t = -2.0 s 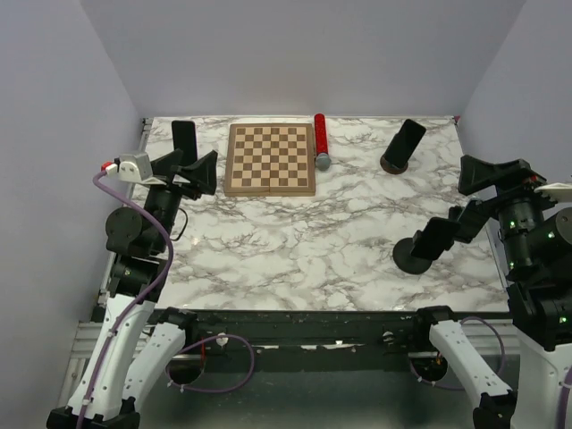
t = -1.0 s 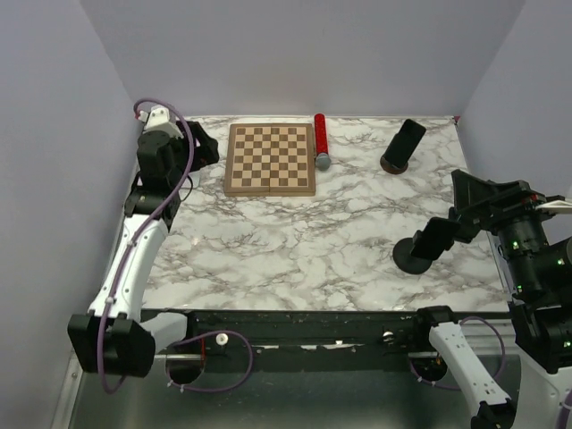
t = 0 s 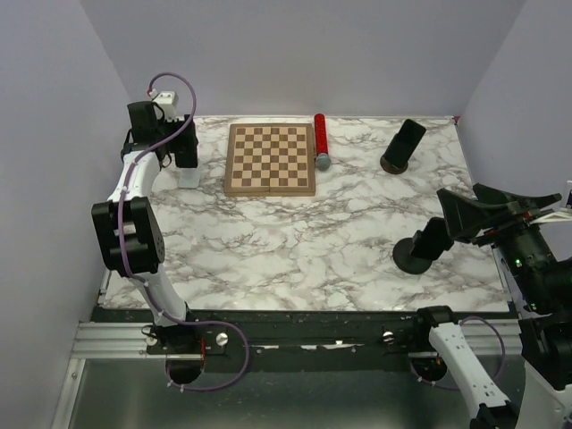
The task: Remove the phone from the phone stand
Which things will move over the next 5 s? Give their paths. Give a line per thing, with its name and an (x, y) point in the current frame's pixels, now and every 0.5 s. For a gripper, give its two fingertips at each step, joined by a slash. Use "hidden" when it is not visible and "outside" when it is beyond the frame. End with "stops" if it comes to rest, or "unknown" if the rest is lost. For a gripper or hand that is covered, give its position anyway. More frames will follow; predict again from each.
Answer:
black phone with purple edge: (185, 144) (185, 144) (185, 144) (185, 144) (185, 144) (183, 143) (172, 136) (201, 240) (199, 257) (202, 258) (205, 254)
robot's left gripper: (169, 140)/(195, 141) (170, 131)/(195, 134) (173, 132)/(197, 134) (173, 130)/(196, 132) (176, 129)/(196, 131) (174, 129)/(195, 129) (156, 123)/(180, 118) (187, 225)/(211, 221) (187, 242)/(211, 240) (191, 243)/(214, 242) (189, 237)/(217, 235)
robot's right gripper: (442, 186)/(474, 182) (440, 186)/(471, 180) (437, 185)/(467, 179) (437, 184)/(467, 179) (437, 184)/(467, 178) (438, 184)/(467, 178) (437, 182)/(465, 175) (427, 179)/(453, 173) (427, 178)/(453, 172) (425, 175)/(450, 170) (421, 175)/(448, 173)

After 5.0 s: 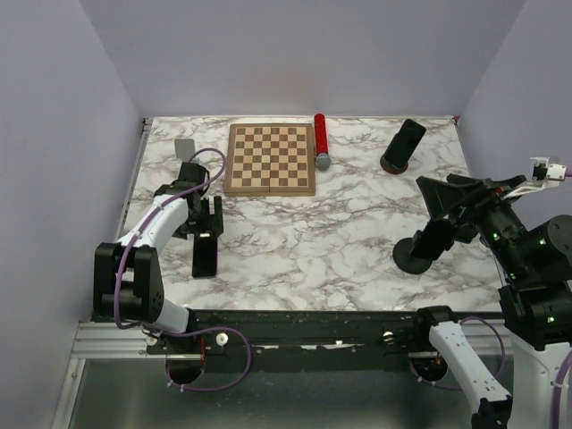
black phone: (405, 143) (405, 143) (405, 143) (405, 143) (405, 143) (405, 143) (405, 143) (405, 143) (406, 142) (392, 142) (319, 187)
robot's left gripper: (189, 237)/(217, 235) (199, 211)/(229, 208) (219, 146)/(246, 147) (221, 155)/(247, 156) (225, 158)/(249, 157) (227, 157)/(251, 156) (228, 158)/(251, 157) (228, 158)/(251, 157) (228, 157)/(251, 157) (220, 155)/(244, 155) (191, 153)/(215, 147)
robot's right gripper: (421, 175)/(448, 173) (418, 167)/(446, 172) (412, 156)/(442, 170) (406, 131)/(432, 151) (401, 124)/(424, 141) (399, 136)/(423, 149) (398, 136)/(422, 148) (400, 134)/(419, 144) (403, 132)/(423, 141) (390, 119)/(414, 128) (307, 180)/(332, 184)

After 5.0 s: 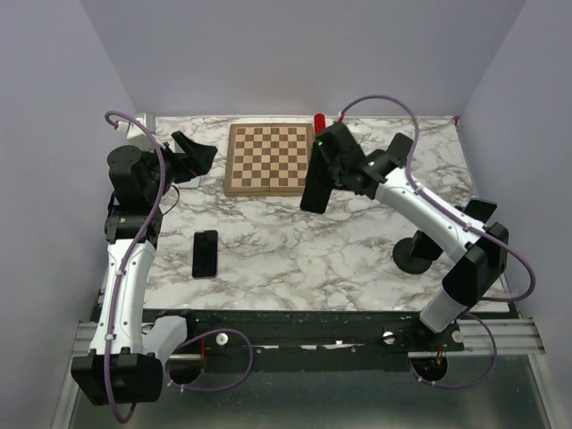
black phone: (319, 187) (258, 258) (241, 257) (234, 253) stops
robot's left gripper: (191, 153)/(215, 147) (191, 153)/(216, 147) (190, 152)/(216, 147) (191, 152)/(216, 147) (193, 153)/(218, 148) (195, 152)/(222, 150) (199, 153)/(225, 151) (204, 154)/(230, 153) (218, 159)/(244, 158) (230, 163)/(255, 164) (241, 167)/(264, 169)
robot's right gripper: (309, 178)/(334, 182) (248, 248)/(271, 249) (230, 249)/(252, 251) (222, 245)/(244, 246) (218, 241)/(246, 242) (256, 198)/(288, 198) (392, 154)/(424, 170) (453, 170)/(478, 193) (458, 190)/(486, 208) (459, 195)/(492, 207) (463, 194)/(495, 206)

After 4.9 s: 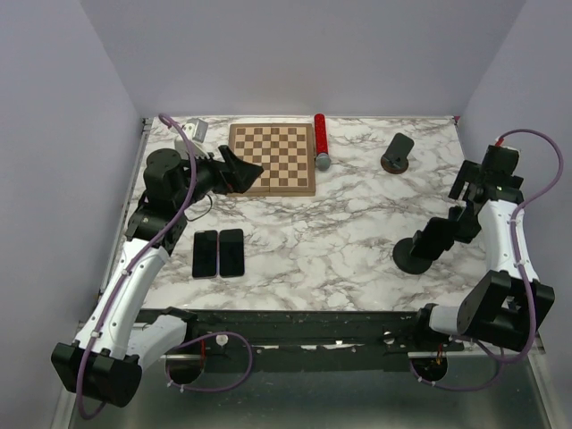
black phone with light blue edge: (474, 220) (474, 220) (474, 220) (474, 220) (474, 220) (474, 220) (474, 220) (474, 220) (474, 220) (480, 216) (485, 201)
robot's left gripper: (239, 166)/(262, 168) (244, 166)/(265, 172) (262, 172)/(280, 179) stops
robot's right gripper: (462, 195)/(495, 207) (475, 195)/(509, 207) (467, 195)/(499, 202) (464, 201)/(496, 207) (465, 203)/(497, 209) (463, 207)/(493, 213) (463, 205)/(492, 211) (464, 204)/(490, 209) (464, 205)/(490, 210) (470, 202)/(496, 208) (478, 191)/(505, 200)

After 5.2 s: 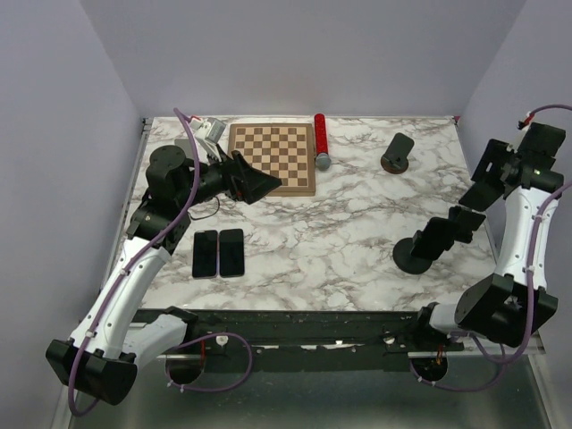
black phone with light blue edge: (487, 189) (427, 170) (336, 201) (282, 251) (269, 260) (261, 256) (258, 253) stops
robot's left gripper: (263, 172)/(281, 180) (259, 170)/(278, 178) (246, 168)/(269, 174) (231, 164)/(258, 169) (228, 162)/(255, 167) (230, 163)/(256, 167) (231, 163)/(257, 168) (231, 163)/(257, 168) (223, 161)/(250, 164) (223, 161)/(250, 164) (234, 162)/(259, 166)
robot's right gripper: (476, 175)/(505, 184) (417, 154)/(444, 159) (315, 192)/(339, 192) (268, 240)/(291, 240) (257, 247)/(279, 248) (243, 239)/(265, 241) (248, 237)/(270, 237) (245, 235)/(273, 234) (264, 205)/(294, 201) (333, 191)/(368, 195) (393, 178)/(426, 194)

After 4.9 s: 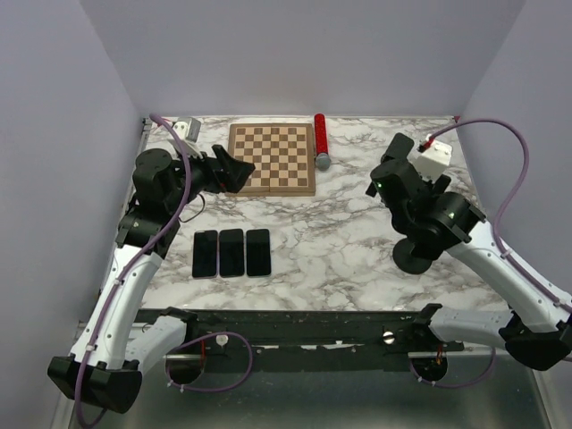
black phone: (435, 239) (435, 239) (435, 239) (435, 239) (435, 239) (435, 238) (430, 237) (405, 234) (364, 227) (350, 226) (344, 225)
black round-base clamp phone stand: (417, 250) (417, 250) (417, 250) (417, 250) (417, 250) (417, 250) (412, 250) (392, 248) (358, 243) (346, 242) (341, 241)
robot's left gripper: (228, 161)/(254, 164) (277, 178)/(294, 189) (341, 217)/(350, 233) (391, 225)/(397, 241) (413, 238)/(418, 252) (420, 245)/(422, 252) (423, 246)/(423, 248) (394, 245)/(395, 246) (352, 239)/(353, 240) (344, 237)/(344, 238) (338, 238)/(339, 239)
robot's right gripper: (382, 178)/(416, 193) (412, 173)/(445, 192) (413, 174)/(447, 192) (411, 170)/(443, 189) (413, 170)/(445, 188) (415, 168)/(447, 186) (414, 169)/(447, 187) (411, 175)/(444, 192) (379, 194)/(411, 204) (327, 217)/(359, 214) (333, 209)/(367, 210)

